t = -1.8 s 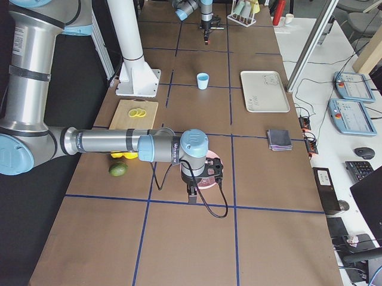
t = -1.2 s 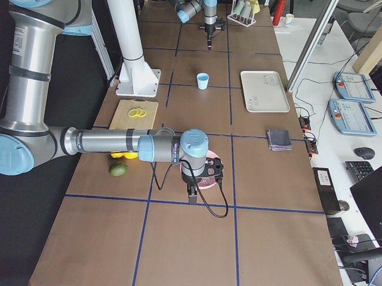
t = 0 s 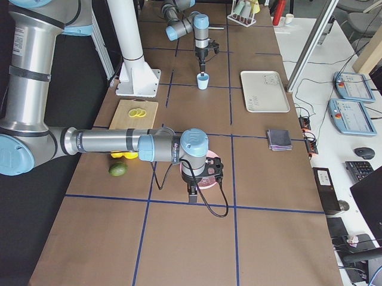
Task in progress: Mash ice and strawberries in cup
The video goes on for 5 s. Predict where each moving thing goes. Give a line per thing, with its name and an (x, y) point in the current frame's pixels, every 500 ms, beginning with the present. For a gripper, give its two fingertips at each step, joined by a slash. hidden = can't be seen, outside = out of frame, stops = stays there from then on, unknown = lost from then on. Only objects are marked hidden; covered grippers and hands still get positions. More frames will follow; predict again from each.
robot's left gripper: (201, 72)/(202, 76) (202, 66)/(202, 74) (212, 46)/(210, 53) (221, 25)/(218, 31) (218, 8)/(215, 13) (216, 8)/(213, 13) (216, 18)/(215, 22) (215, 24)/(213, 29) (217, 26)/(216, 31) (218, 28)/(217, 32) (217, 30)/(217, 31)

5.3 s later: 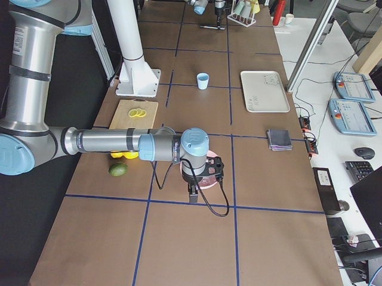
metal muddler with black tip: (212, 27) (218, 27) (225, 27) (224, 32) (215, 41) (207, 50) (208, 53) (210, 56) (210, 61) (207, 67) (209, 66)
robot's left gripper: (218, 30)/(217, 31) (226, 28)/(225, 29) (236, 25)/(234, 26) (234, 31)/(231, 31) (225, 39)/(222, 39) (212, 45)/(207, 45) (212, 48)/(207, 47) (215, 51)/(210, 51) (215, 55)/(211, 55) (211, 62)/(207, 62) (211, 61)/(207, 62)

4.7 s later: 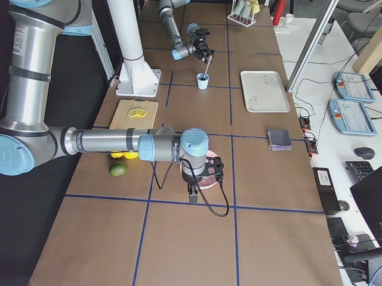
metal muddler with black tip: (207, 70) (211, 64) (215, 58) (225, 50) (226, 41) (226, 32) (220, 19) (215, 8) (212, 15) (209, 21) (206, 26)
robot's left gripper: (211, 62)/(207, 63) (215, 56)/(211, 57) (226, 48)/(222, 48) (233, 48)/(230, 49) (232, 44)/(229, 46) (230, 34)/(227, 36) (229, 17)/(227, 19) (221, 11)/(221, 13) (216, 14)/(216, 17) (214, 23)/(214, 25) (212, 28)/(212, 30)

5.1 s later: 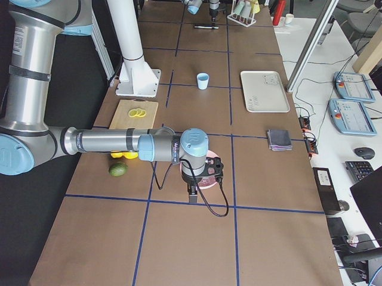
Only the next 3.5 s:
robot's left gripper: (212, 28)/(212, 30) (213, 25)/(212, 31) (216, 8)/(214, 15) outside outside stops

